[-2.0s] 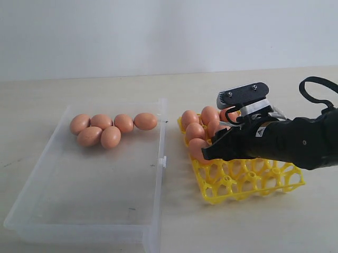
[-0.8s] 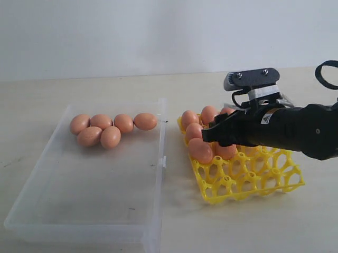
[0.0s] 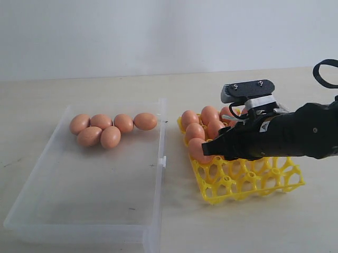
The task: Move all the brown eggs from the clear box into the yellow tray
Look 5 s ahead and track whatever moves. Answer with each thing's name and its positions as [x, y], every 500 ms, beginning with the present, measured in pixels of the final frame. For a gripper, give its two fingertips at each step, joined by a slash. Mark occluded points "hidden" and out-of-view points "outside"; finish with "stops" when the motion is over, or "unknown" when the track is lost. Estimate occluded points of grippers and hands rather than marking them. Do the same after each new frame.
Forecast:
brown egg: hidden hidden [225, 147] [229, 150] [229, 153] [223, 154] stops
robot's right gripper: [214, 145]/[235, 141] [216, 146]/[236, 142] [237, 155]/[239, 154] [240, 169]/[240, 169] [235, 177]/[235, 177] [216, 173]/[216, 173] [213, 169]/[213, 169] [204, 117]/[204, 117] [179, 59]/[199, 55] [143, 74]/[166, 66] [95, 90]/[120, 85]

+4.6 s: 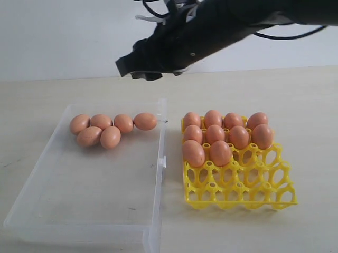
brown egg: [111, 137] [111, 137] [111, 137] [109, 139] [112, 138] [111, 124] [103, 99] hidden hidden hidden hidden
brown egg: [145, 121] [145, 121] [145, 121] [146, 122] [147, 122] [144, 123] [142, 122] [139, 123] [134, 123] stops
brown egg: [124, 123] [124, 123] [124, 123] [125, 123] hidden hidden [121, 121] [119, 123] [115, 124] stops
robot's right gripper: [131, 74]/[154, 66] [92, 93]/[118, 89] [95, 120]/[120, 119] [95, 127]/[119, 127] [101, 135]/[125, 135] [106, 137]/[127, 136] [86, 97]/[109, 93] [134, 75]/[159, 69] [232, 108]/[261, 100] [249, 137]/[276, 131] [230, 142]/[254, 136]

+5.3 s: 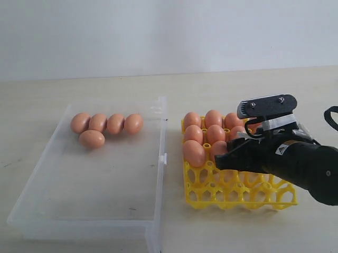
robot's right gripper: [229, 147]/[253, 142] [235, 145]/[259, 141] [231, 145]/[255, 139] [232, 143]/[257, 139] [230, 144]/[259, 139] [209, 109]/[239, 106] [162, 119]/[169, 117] [65, 124]/[88, 112] [75, 145]/[97, 134] [79, 137]/[101, 123] [67, 133]/[90, 117]

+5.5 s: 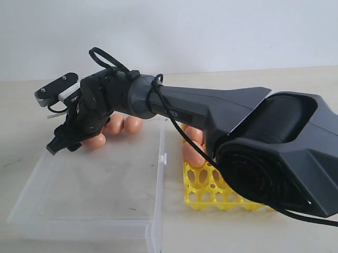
brown egg: [93, 140] [90, 143] [86, 147] [95, 145] [105, 143] [160, 112] [266, 125] [276, 130] hidden [271, 154] [270, 153]
robot's right gripper: [67, 145]/[90, 128] [77, 154]/[94, 141] [72, 153]/[89, 140] [47, 147]/[67, 131] [83, 147]/[102, 132] [115, 82]/[138, 73] [243, 110]/[267, 109] [270, 122]/[295, 123] [264, 136]/[288, 136] [255, 138]/[277, 137] [254, 139]/[277, 138]

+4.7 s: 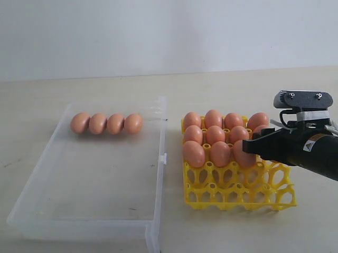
robot's right gripper: [254, 139]/[277, 138] [253, 139]/[275, 138] [251, 139]/[277, 138] [251, 131]/[278, 132] [252, 119]/[279, 121] [240, 113]/[265, 114] [178, 107]/[178, 107] [112, 117]/[131, 112] [110, 123]/[134, 121] [121, 107]/[145, 105] [124, 114]/[147, 112]

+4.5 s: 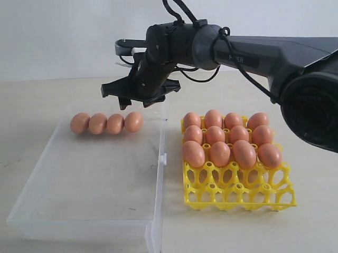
brown egg: [134, 122] [133, 120] [133, 119] [129, 120] [125, 127] [117, 107] [156, 118] hidden hidden hidden hidden
brown egg: [115, 124] [115, 123] [115, 121] [111, 121] [106, 123] stops
robot's right gripper: [121, 107]/[145, 105] [124, 114]/[147, 112] [121, 110]/[143, 110] [118, 114]/[140, 114] [116, 124]/[135, 121] [101, 101]/[122, 96] [129, 102]/[152, 97] [183, 136]/[206, 130] [184, 142]/[207, 135] [183, 157]/[204, 149] [175, 165]/[197, 155]

